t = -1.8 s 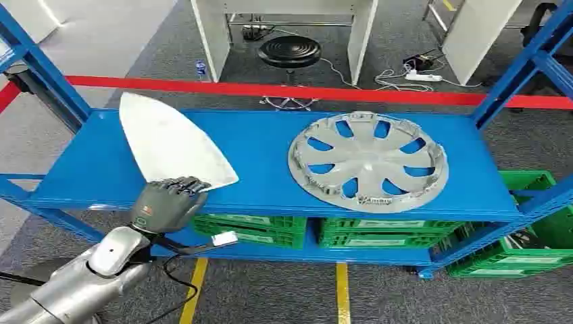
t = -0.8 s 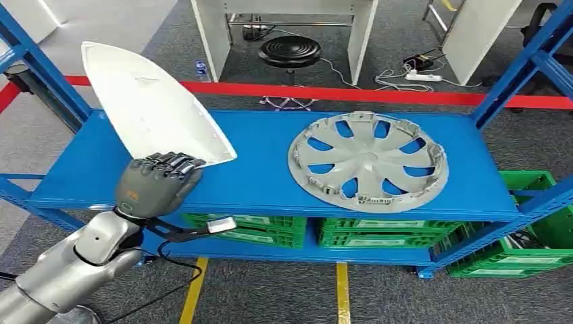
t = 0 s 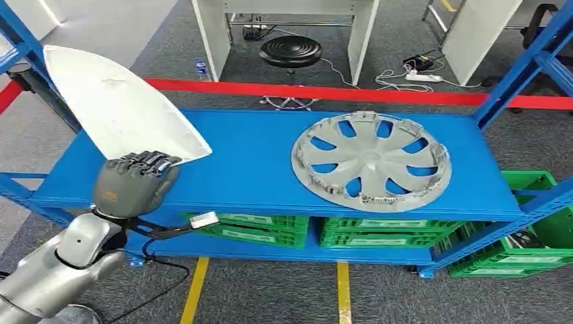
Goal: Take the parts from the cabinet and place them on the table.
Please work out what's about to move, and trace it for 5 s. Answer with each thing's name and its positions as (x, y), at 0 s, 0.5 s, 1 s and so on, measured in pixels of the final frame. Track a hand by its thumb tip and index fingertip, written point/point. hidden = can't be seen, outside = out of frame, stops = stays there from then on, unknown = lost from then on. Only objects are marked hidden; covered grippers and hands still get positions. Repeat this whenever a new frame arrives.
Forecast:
white curved mirror cover: (121, 113) (113, 113) (110, 113) (107, 115) (84, 119) (59, 132) (33, 145) (24, 147) (17, 149) (11, 153) (10, 155)
left robot hand: (175, 166)/(181, 159) (168, 167)/(175, 160) (166, 166)/(172, 159) (163, 167)/(169, 159) (143, 170)/(149, 162) (117, 182)/(123, 175) (93, 192)/(98, 184) (84, 192)/(89, 184) (76, 192)/(81, 184) (71, 193)/(76, 185) (71, 194)/(76, 185)

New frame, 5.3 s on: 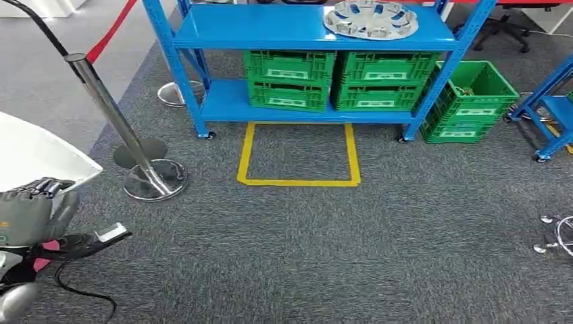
white curved mirror cover: (9, 154) (10, 153) (12, 151) (12, 151) (10, 151) (9, 152) (8, 152) (5, 154) (2, 156) (1, 160) (1, 163)
left robot hand: (71, 192)/(75, 183) (74, 192)/(77, 182) (76, 190)/(79, 181) (77, 190)/(79, 181) (75, 190)/(77, 181) (74, 190)/(76, 181) (74, 189)/(75, 181) (70, 190)/(72, 182) (67, 192)/(68, 183) (65, 197)/(66, 188) (56, 200)/(58, 191)

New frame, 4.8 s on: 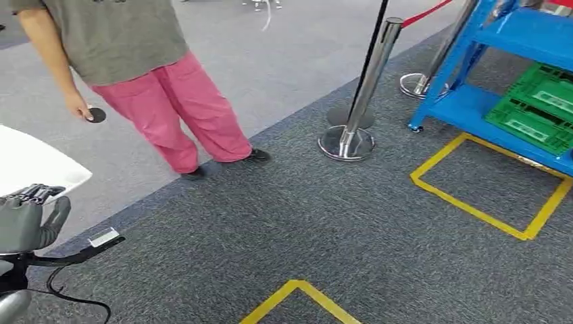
left robot hand: (64, 198)/(65, 189) (45, 204)/(47, 195) (44, 202)/(45, 193) (43, 202)/(44, 193) (43, 202)/(44, 193) (39, 206)/(40, 197) (37, 205)/(39, 196) (36, 206)/(38, 197) (37, 205)/(39, 196) stops

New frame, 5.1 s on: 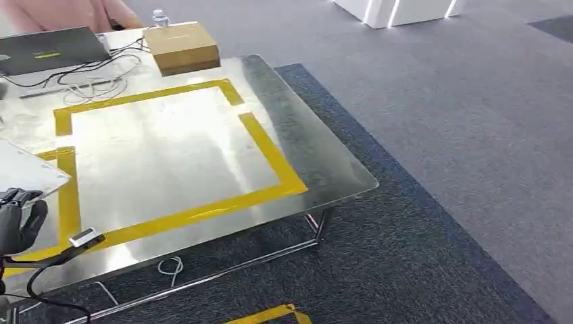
white curved mirror cover: (0, 165) (0, 165) (0, 165) (29, 162) (53, 167) (72, 176) (90, 181) (108, 179) (131, 173) (131, 175) (127, 179)
left robot hand: (41, 201)/(43, 192) (39, 200)/(42, 192) (43, 200)/(46, 192) (74, 204)/(78, 195) (94, 211)/(100, 202) (107, 218)/(113, 210) (120, 222)/(127, 214) (135, 221)/(142, 213) (153, 217)/(161, 210) (153, 220)/(161, 205) (147, 227)/(157, 199)

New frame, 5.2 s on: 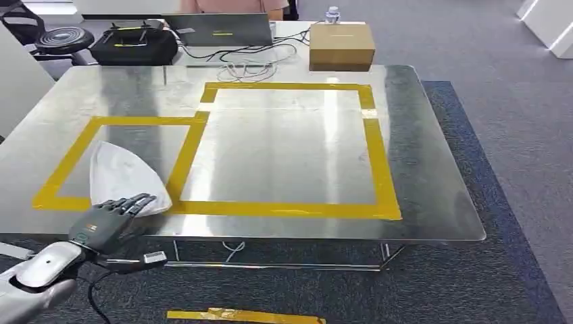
white curved mirror cover: (125, 181) (120, 185) (121, 187) (122, 188) (133, 187) (163, 175) (243, 166) (282, 167) (322, 173) (363, 181) (419, 198)
left robot hand: (145, 229)/(156, 197) (158, 239)/(155, 193) (147, 231)/(137, 186) (137, 223)/(120, 178) (121, 222)/(99, 175) (114, 221)/(90, 175) (114, 224)/(90, 175) (103, 237)/(77, 192) (101, 257)/(74, 229) (105, 285)/(83, 283) outside

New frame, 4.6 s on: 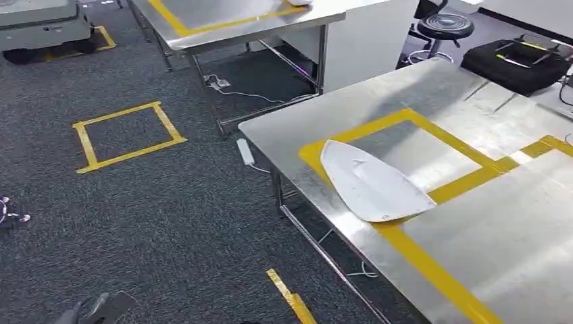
white curved mirror cover: (372, 183) (431, 202) (465, 217) (499, 232) (501, 235) (517, 247) (543, 266) (564, 281) (563, 278) (559, 276) (556, 274)

